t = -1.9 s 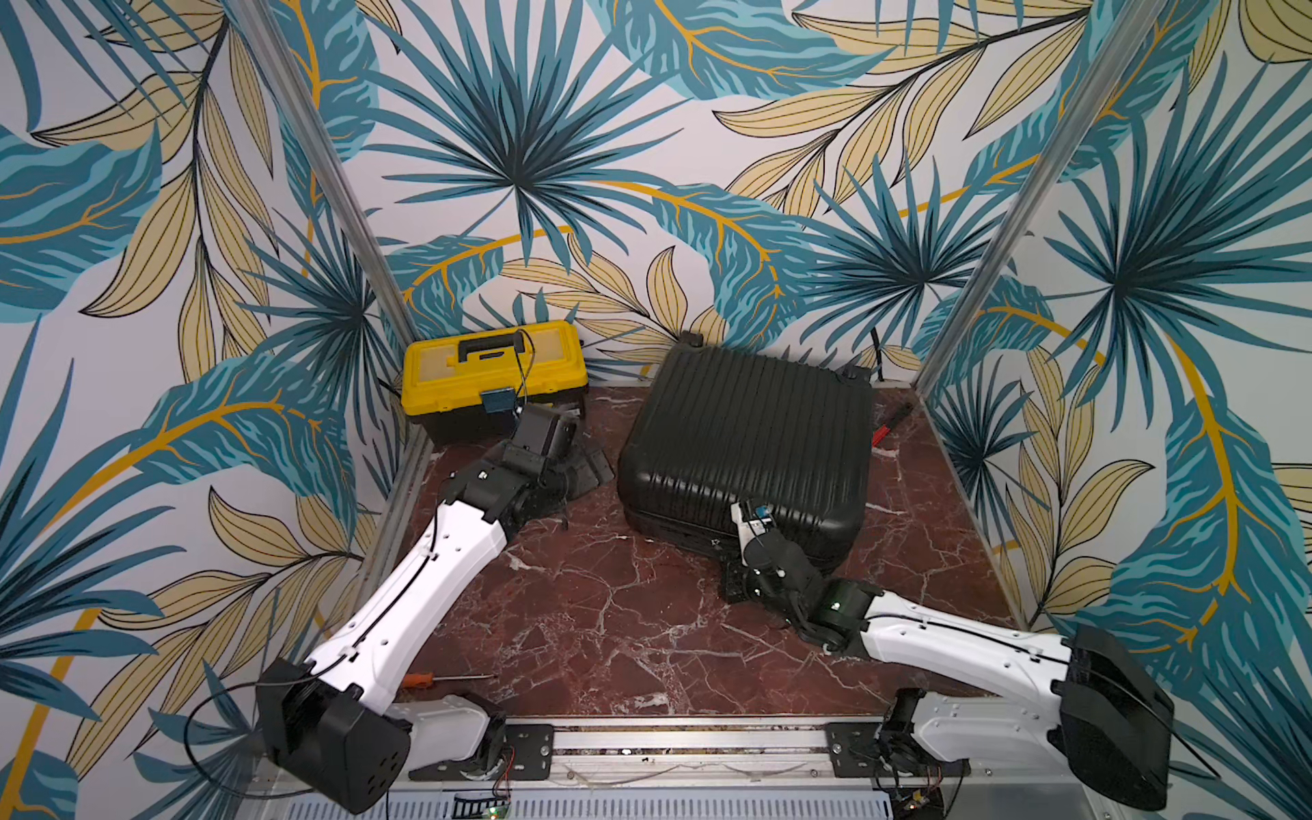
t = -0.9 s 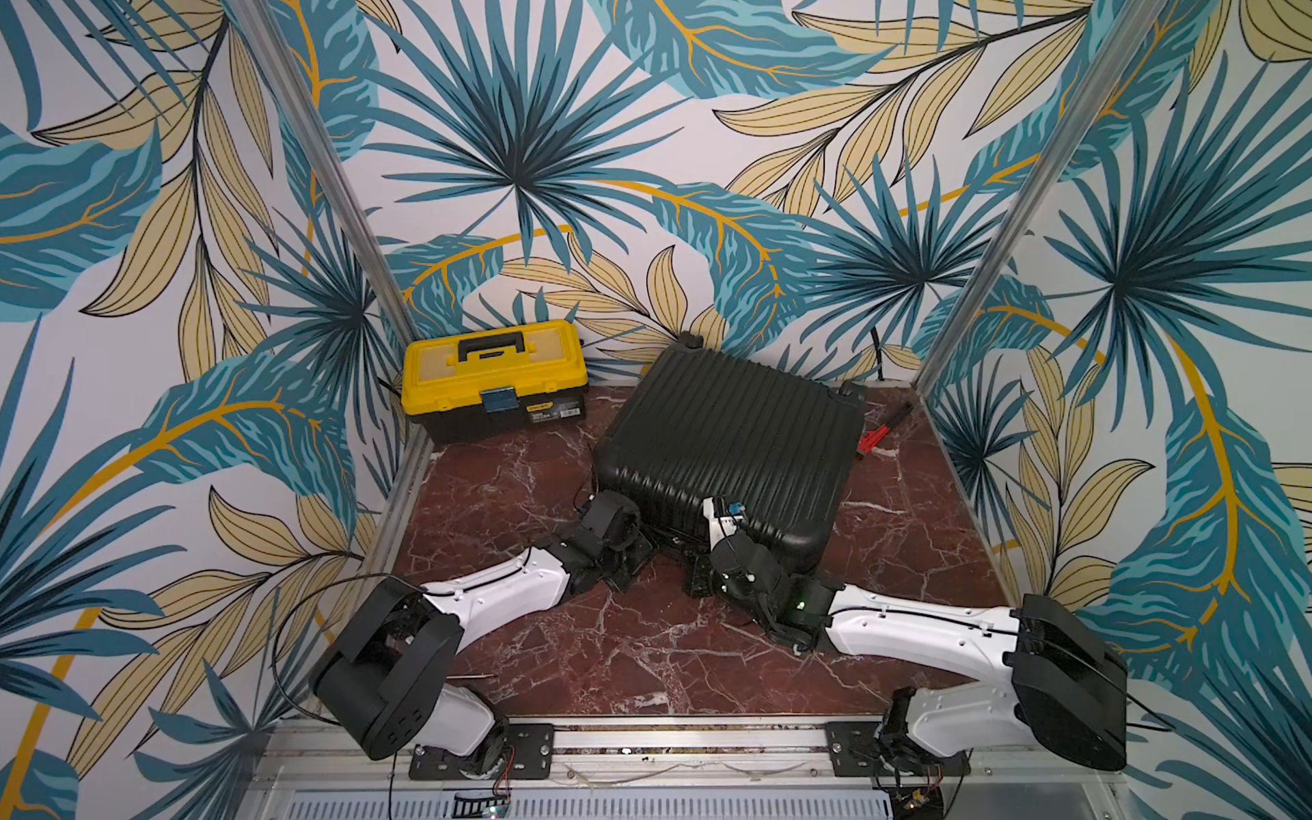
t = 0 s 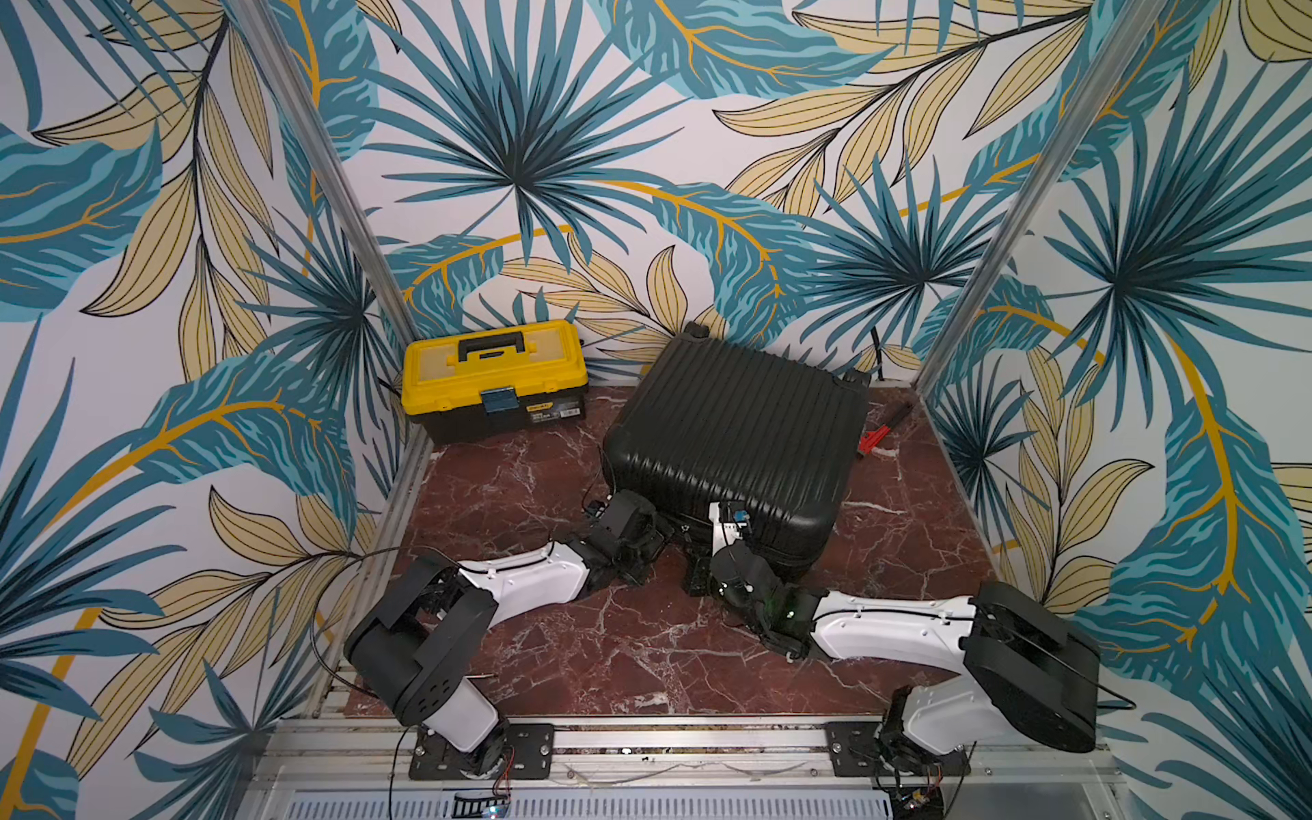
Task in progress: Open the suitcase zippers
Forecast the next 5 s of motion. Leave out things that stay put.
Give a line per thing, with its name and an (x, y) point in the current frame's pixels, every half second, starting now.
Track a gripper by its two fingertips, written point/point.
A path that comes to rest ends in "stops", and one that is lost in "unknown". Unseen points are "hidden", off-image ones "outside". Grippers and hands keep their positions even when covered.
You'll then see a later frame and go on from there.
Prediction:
black hard-shell suitcase: (734, 445) (734, 445) (734, 445) (732, 445) (718, 450) (707, 456) (705, 457) (702, 453) (700, 451) (704, 454) (711, 464)
left gripper: (670, 531)/(674, 539) (673, 532)/(677, 541) (672, 531)/(676, 539) (662, 526)/(667, 534) (635, 522)/(642, 530) (618, 519)/(625, 528) (617, 517)/(623, 525) (616, 514)/(622, 522) (614, 511)/(620, 519) (622, 516)/(628, 526) (621, 505)/(625, 533)
right gripper: (685, 537)/(693, 535) (685, 536)/(693, 534) (687, 535)/(695, 533) (711, 549)/(719, 546) (753, 579)/(761, 574) (786, 568)/(793, 560) (810, 518)/(816, 508) (828, 475)/(833, 465) (845, 458)/(849, 442) (853, 479)/(863, 454) (854, 480)/(866, 457)

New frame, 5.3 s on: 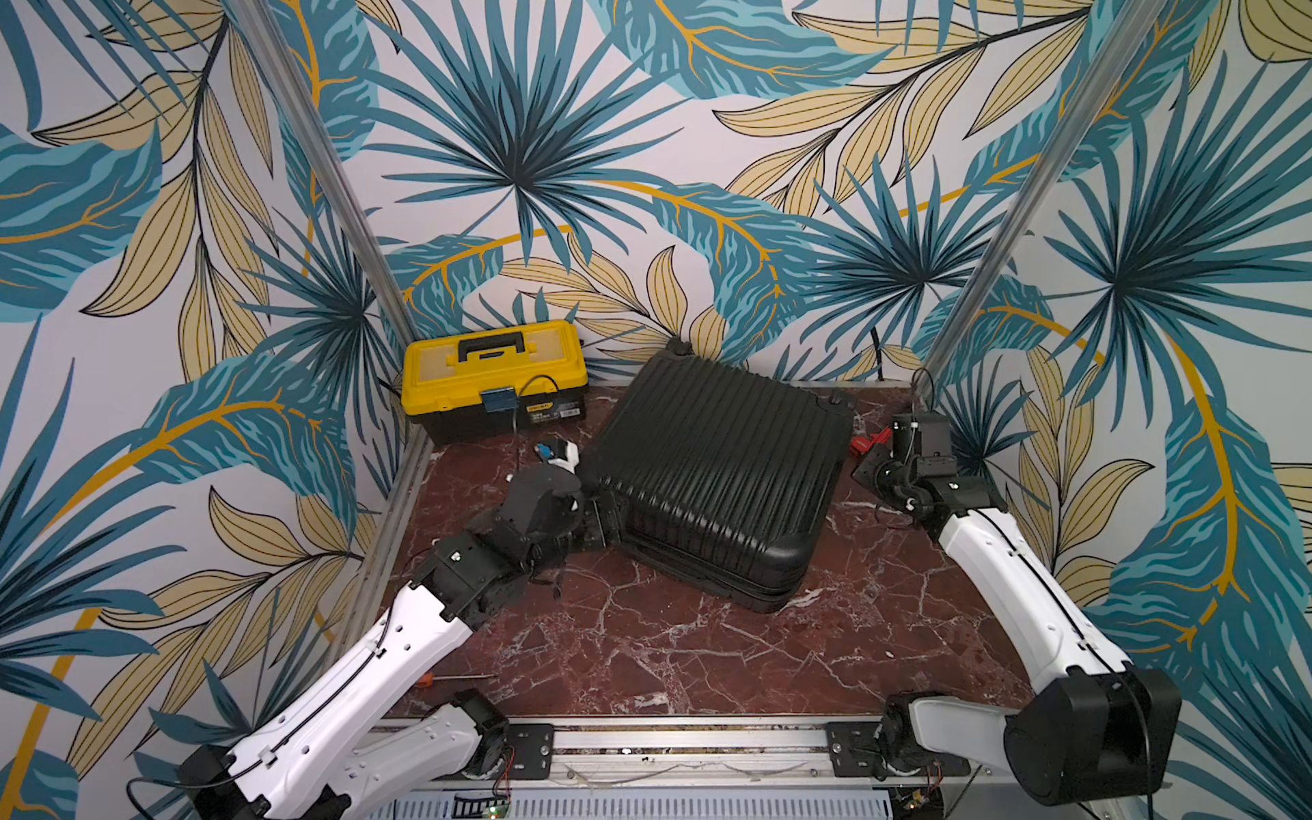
black hard-shell suitcase: (715, 471) (707, 464) (702, 452) (705, 449) (698, 450) (693, 451) (699, 446) (704, 430) (706, 410) (707, 389) (708, 378)
left gripper: (617, 492)/(619, 537) (565, 436)/(577, 467) (562, 439)/(573, 463) (533, 480)/(545, 498) (550, 501)/(563, 521) (566, 506)/(568, 519) (573, 455)/(579, 468) (585, 448)/(592, 463) (599, 476)/(604, 493) (614, 505)/(617, 523) (635, 522)/(636, 543)
right gripper: (853, 476)/(865, 455) (836, 441)/(843, 424) (826, 439)/(833, 427) (832, 486)/(840, 474) (818, 504)/(822, 493) (812, 504)/(816, 494) (833, 502)/(838, 492) (836, 465)/(842, 453) (821, 403)/(827, 389) (807, 340)/(813, 324) (801, 305)/(811, 286)

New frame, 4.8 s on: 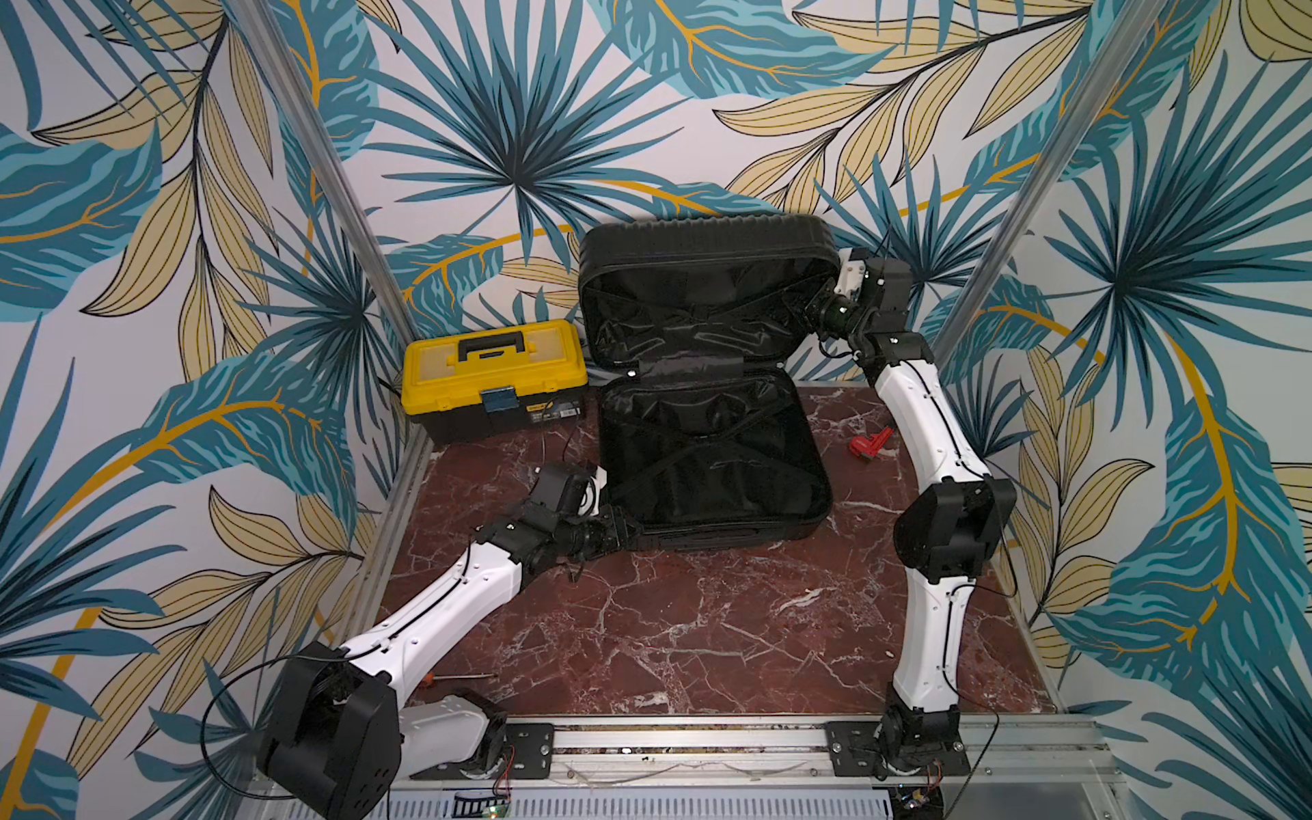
left gripper: (631, 519)/(633, 537) (640, 527)/(640, 551) (627, 521)/(627, 543) (620, 515)/(621, 536) (635, 510)/(636, 530) (666, 506)/(663, 525) (697, 502)/(690, 521) (707, 504)/(699, 525) (705, 500)/(699, 523) (609, 410)/(609, 453) (530, 468)/(535, 502)
right gripper: (804, 320)/(812, 301) (797, 283)/(810, 262) (802, 299)/(818, 275) (810, 260)/(825, 241) (811, 248)/(826, 231) (807, 255)/(823, 237) (803, 262)/(819, 244) (797, 244)/(818, 230) (795, 266)/(808, 250) (843, 392)/(853, 359) (836, 501)/(845, 468)

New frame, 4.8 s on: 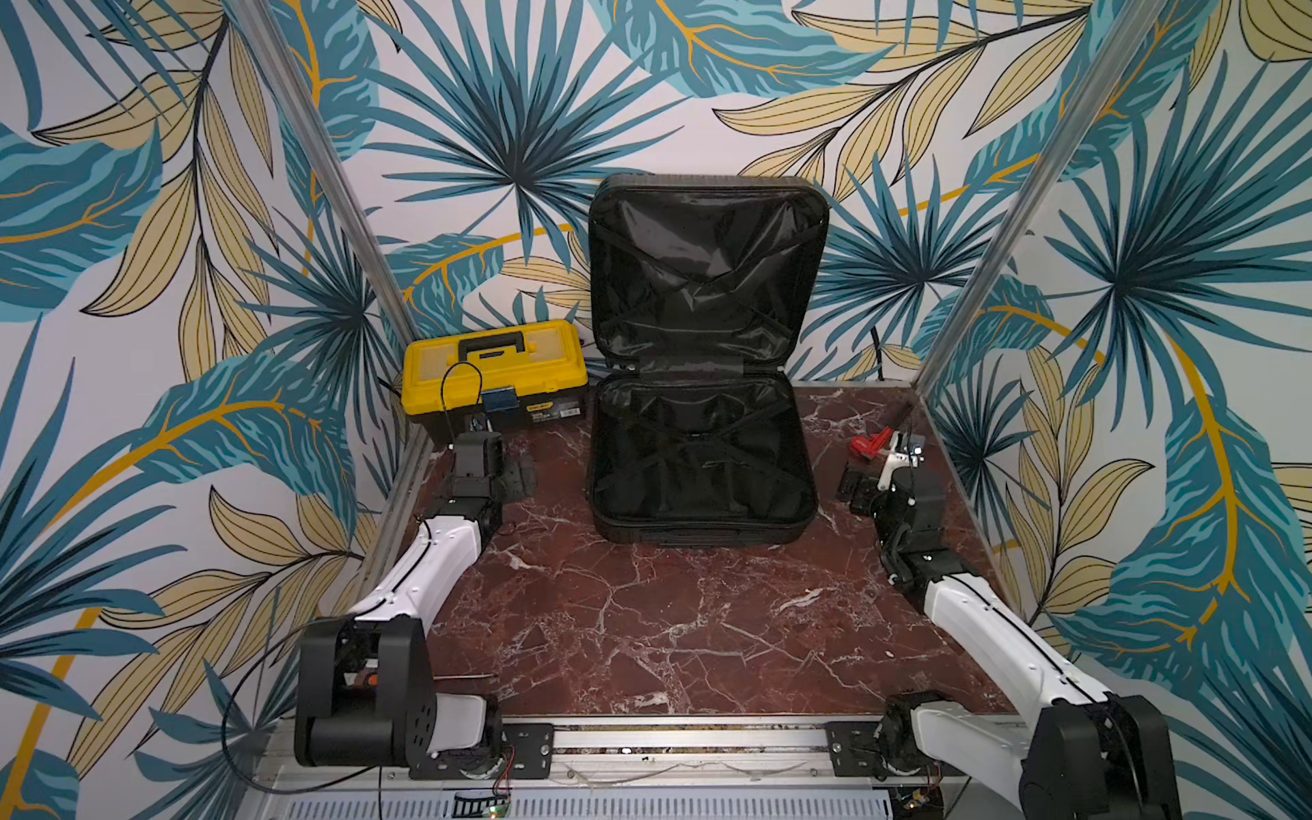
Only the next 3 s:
left gripper: (527, 459)/(531, 492) (536, 482)/(540, 516) (541, 494)/(545, 529) stops
right gripper: (838, 496)/(849, 463) (832, 508)/(840, 475) (827, 515)/(832, 483) (822, 517)/(826, 485) stops

